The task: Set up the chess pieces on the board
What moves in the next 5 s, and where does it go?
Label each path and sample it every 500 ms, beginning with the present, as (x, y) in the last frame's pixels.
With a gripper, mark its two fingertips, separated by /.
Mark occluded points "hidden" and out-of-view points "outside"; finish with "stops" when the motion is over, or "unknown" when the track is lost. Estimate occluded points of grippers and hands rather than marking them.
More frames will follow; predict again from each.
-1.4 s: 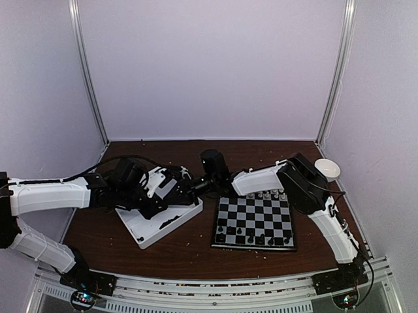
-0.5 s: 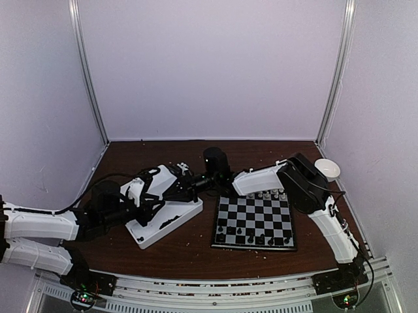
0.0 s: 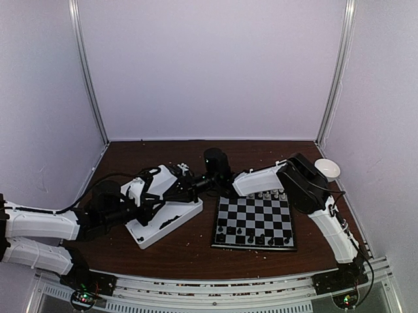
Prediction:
left gripper: (165, 204)/(163, 200) (165, 204)/(163, 200) (165, 204)/(163, 200) (165, 204)/(163, 200) (167, 201)/(166, 198) (168, 197)/(168, 194) (188, 200)/(192, 196) (204, 209)/(207, 205) (216, 220)/(218, 216) (220, 220)/(221, 216) (221, 220)/(223, 215)
right gripper: (163, 196)/(164, 200) (163, 196)/(164, 200) (163, 196)/(164, 200) (163, 196)/(165, 200) (164, 195)/(166, 200) (172, 178)/(178, 194) (232, 142)/(241, 151) (264, 140)/(275, 147) (280, 156)/(291, 162) stops

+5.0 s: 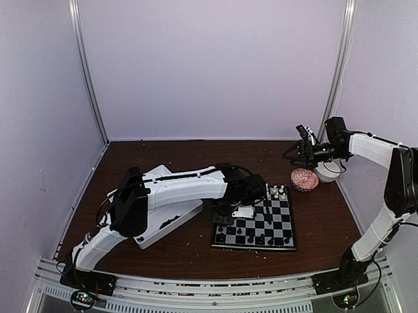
black pawn: hidden hidden hidden (222, 215) (222, 215) (222, 215) (222, 215) (222, 215) (222, 215) (222, 215) (240, 213)
left gripper: (222, 220)/(223, 215) (212, 212)/(220, 206) (202, 203)/(216, 197) (185, 197)/(201, 189) (157, 196)/(167, 185) (155, 193)/(167, 178) stops
right gripper: (282, 155)/(291, 163) (282, 156)/(291, 162) (283, 156)/(291, 161) (271, 169)/(280, 172) (231, 206)/(241, 209) (218, 212)/(227, 215) (217, 213)/(226, 215) (218, 214)/(225, 216) (219, 214)/(224, 216) (218, 213)/(224, 215) (237, 212)/(243, 214)

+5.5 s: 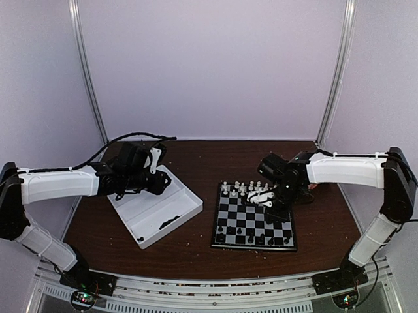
black pawn: (268, 221) (261, 228) stops
black knight: (169, 222) (169, 222) (169, 222) (169, 222) (169, 222) (173, 225) (176, 227) (176, 226) (174, 221) (174, 217) (196, 209)
black pawn: (176, 218) (176, 218) (176, 218) (176, 218) (176, 218) (183, 218) (187, 218) stops
left gripper: (159, 194)/(171, 181) (159, 194)/(171, 181) (159, 194)/(171, 181) (159, 196)/(170, 182) (154, 205)/(163, 196) (158, 228)/(166, 221) (165, 235)/(172, 230) (172, 232)/(179, 226) (172, 225)/(177, 219) (171, 220)/(177, 215) (195, 213)/(197, 209)
right gripper: (266, 220)/(271, 222) (259, 226)/(264, 228) (258, 228)/(263, 230) (257, 228)/(265, 230) (263, 209)/(272, 210) (266, 210)/(274, 212) (266, 211)/(274, 213) (266, 213)/(274, 215) (265, 215)/(273, 217) (256, 208)/(262, 211) (228, 201)/(231, 209)

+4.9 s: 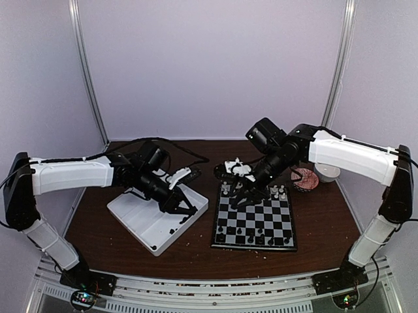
black knight: (195, 209) (200, 210) (205, 211) (206, 211) (206, 211) (206, 211) (206, 195) (210, 181) (209, 181) (210, 179) (213, 177)
left gripper: (194, 213)/(196, 209) (199, 213)/(201, 209) (204, 212)/(206, 209) (205, 213)/(206, 209) (205, 214)/(206, 210) (204, 213)/(206, 210) (200, 200)/(200, 196) (199, 183)/(199, 180) (202, 183)/(204, 176) (207, 181)/(209, 174) (212, 178)/(212, 175)
right gripper: (231, 201)/(233, 209) (218, 202)/(222, 211) (205, 204)/(210, 214) (204, 206)/(208, 214) (204, 207)/(207, 213) (205, 208)/(207, 212) (207, 194)/(209, 197) (212, 179)/(213, 183) (211, 179)/(212, 183) (211, 177)/(213, 181) (213, 175)/(215, 180)

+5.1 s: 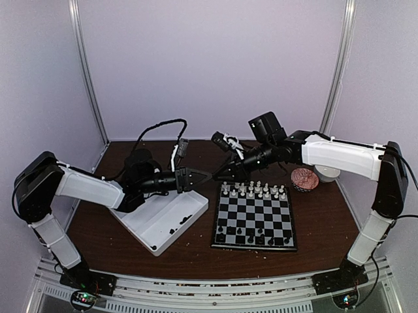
black knight: (213, 177) (221, 175) hidden hidden (230, 238) stops
left gripper: (212, 177)/(212, 175) (221, 177)/(221, 174) (215, 222)/(219, 218) (219, 238)/(223, 234) (226, 240)/(230, 236) (227, 241)/(231, 237) (226, 241)/(233, 237) (215, 229)/(227, 225) (160, 215)/(170, 210) (176, 218)/(187, 213) (179, 222)/(189, 217)
right gripper: (213, 175)/(215, 180) (252, 168)/(251, 176) (269, 176)/(273, 181) (275, 179)/(280, 183) (274, 181)/(280, 185) (274, 181)/(280, 185) (274, 181)/(280, 185) (274, 182)/(280, 186) (276, 185)/(282, 188) (280, 190)/(286, 192) (280, 190)/(286, 192)

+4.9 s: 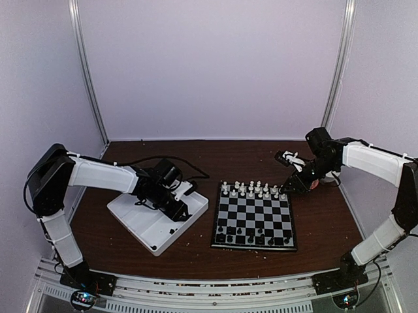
black pawn: (187, 218) (187, 218) (187, 218) (187, 218) (187, 218) (187, 217) (188, 216) (188, 210) (191, 206) stops
left gripper: (179, 222)/(189, 217) (179, 225)/(188, 218) (182, 222)/(190, 216) (182, 223)/(190, 217) (182, 224)/(189, 217) (181, 224)/(187, 218) (182, 222)/(187, 217) (181, 217)/(185, 212) (185, 214)/(188, 209) (188, 213)/(191, 208) (189, 214)/(192, 209)
right gripper: (280, 190)/(286, 192) (280, 190)/(286, 192) (280, 190)/(286, 192) (280, 190)/(286, 192) (279, 190)/(285, 193) (279, 190)/(285, 193) (276, 188)/(282, 191) (241, 186)/(246, 188) (212, 192)/(217, 195) (199, 198)/(203, 201) (195, 199)/(199, 204)

